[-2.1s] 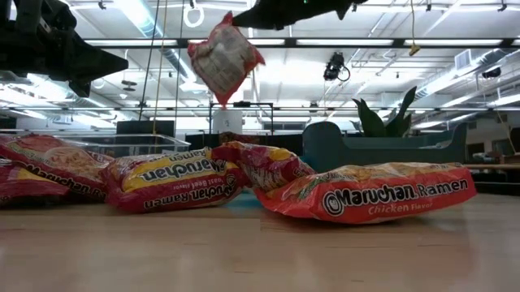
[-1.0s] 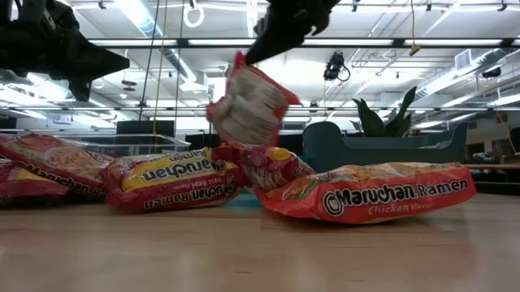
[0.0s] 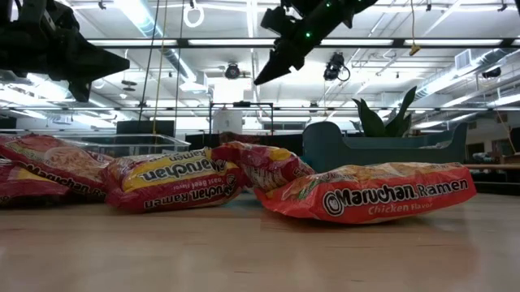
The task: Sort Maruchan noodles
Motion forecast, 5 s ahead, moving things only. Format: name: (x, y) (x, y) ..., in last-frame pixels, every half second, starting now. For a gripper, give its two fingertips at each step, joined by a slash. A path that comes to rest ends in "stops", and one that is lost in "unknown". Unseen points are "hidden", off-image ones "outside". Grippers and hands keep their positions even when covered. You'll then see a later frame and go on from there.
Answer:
orange chicken ramen packet: (368, 192) (368, 192) (368, 192) (366, 193) (365, 194) (367, 186) (374, 159) (372, 145) (362, 144) (342, 133) (292, 109)
dark red beef ramen packet: (267, 170) (267, 170) (267, 170) (267, 170) (267, 170) (267, 170) (270, 172) (275, 175) (279, 178) stops
robot's right gripper: (257, 84)/(257, 84) (262, 113)/(260, 114) (325, 114)/(311, 126) (398, 181)/(372, 180) (377, 189)/(369, 188) (364, 156)/(363, 156) (350, 107)/(349, 107) (345, 90)/(345, 90) (342, 91)/(342, 91) (336, 83)/(336, 83) (294, 63)/(294, 63)

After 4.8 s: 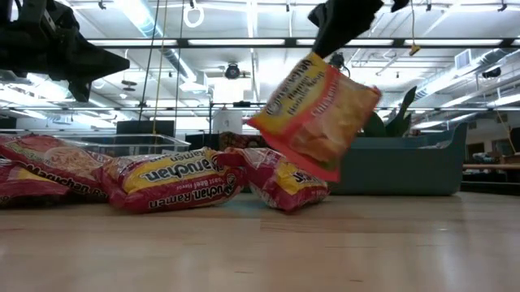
orange chicken ramen packet: (315, 116) (258, 98) (248, 101) (238, 120) (241, 133) (244, 149) (245, 154) stops
robot's left gripper: (130, 65)/(130, 64) (130, 65)/(130, 64) (130, 65)/(130, 64) (130, 65)/(130, 64) (130, 65)/(130, 64) (130, 65)/(130, 64) (130, 65)/(130, 64) (130, 65)/(130, 64) (130, 65)/(130, 64) (131, 37)/(130, 35) (139, 37)/(139, 35)
robot's right gripper: (314, 66)/(314, 66) (265, 56)/(265, 56) (258, 69)/(258, 69) (245, 95)/(245, 95) (254, 106)/(255, 106) (280, 139)/(280, 138) (275, 114)/(277, 114) (277, 108)/(275, 112) (267, 99)/(265, 101) (316, 79)/(313, 81) (335, 64)/(333, 65)

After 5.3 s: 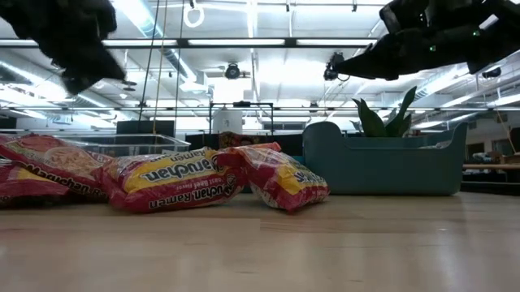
dark red beef ramen packet: (57, 166) (59, 167) (60, 168) (70, 162) (110, 128) (149, 93) (155, 103) (149, 135) (136, 144) (124, 149) (122, 150)
robot's left gripper: (124, 84)/(124, 79) (27, 135)/(38, 127) (36, 161)/(47, 154) (55, 160)/(62, 156) (87, 120)/(88, 120) (148, 52)/(148, 52) (149, 57)/(149, 57) (145, 100)/(145, 100) (133, 107)/(133, 107) (109, 127)/(111, 128) (119, 81)/(126, 75)
robot's right gripper: (335, 68)/(333, 68) (336, 72)/(334, 73) (336, 72)/(334, 73) (336, 72)/(334, 73) (336, 72)/(334, 73) (337, 76)/(334, 76) stops

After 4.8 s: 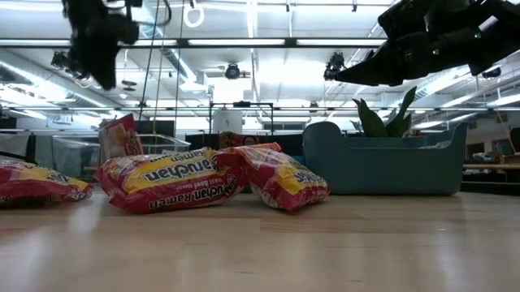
dark red beef ramen packet: (122, 150) (122, 150) (122, 150) (122, 150) (122, 150) (122, 150) (122, 150) (122, 150) (121, 151) (113, 163) (110, 166)
dark red beef ramen packet: (29, 182) (29, 182) (29, 182) (29, 182) (21, 183) (21, 181) (50, 164) (104, 126) (129, 91) (140, 112) (119, 136)
robot's left gripper: (108, 90)/(115, 87) (106, 85)/(112, 75) (63, 105)/(69, 91) (78, 149)/(77, 147) (88, 186)/(90, 188) (67, 198)/(68, 199) (92, 135)/(92, 135) (116, 82)/(116, 82) (135, 59)/(135, 59) (142, 79)/(142, 79) (120, 106)/(120, 106)
robot's right gripper: (338, 76)/(335, 77) (341, 81)/(338, 82) (341, 62)/(336, 64) (341, 62)/(337, 65) (341, 67)/(337, 69) (342, 70)/(337, 72) (342, 72)/(338, 74) (343, 73)/(338, 76) (343, 72)/(338, 74) stops

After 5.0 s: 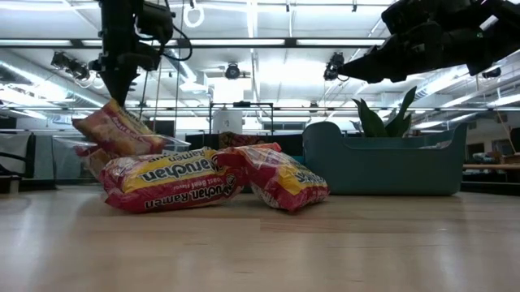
dark red beef ramen packet: (119, 136) (125, 158) (126, 162) stops
dark red beef ramen packet: (171, 180) (171, 180) (171, 180) (172, 180) (173, 181) (159, 181) (155, 163) (163, 175) (165, 179) (159, 179) (168, 155)
robot's left gripper: (120, 106)/(120, 106) (133, 95)/(139, 94) (186, 74)/(189, 67) (205, 116)/(208, 112) (213, 167)/(214, 160) (218, 154)/(218, 150) (177, 106)/(177, 106) (187, 82)/(187, 81) (209, 142)/(210, 132) (206, 174)/(206, 165) (191, 129)/(191, 129)

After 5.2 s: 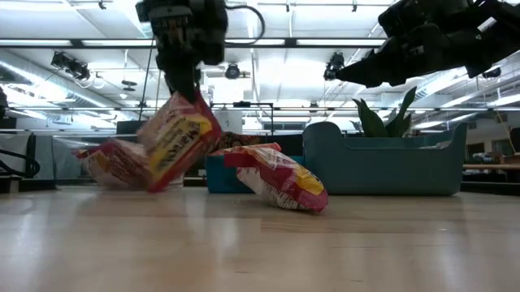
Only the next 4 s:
dark red beef ramen packet: (177, 140) (163, 93) (145, 115) (143, 90) (136, 131) (140, 144) (147, 145) stops
robot's left gripper: (191, 104)/(191, 104) (173, 73)/(173, 73) (162, 95)/(162, 95) (159, 68)/(159, 68) (152, 107)/(153, 107) (147, 126)/(151, 125) (174, 98)/(176, 97) (224, 98)/(226, 88) (257, 151)/(259, 145)

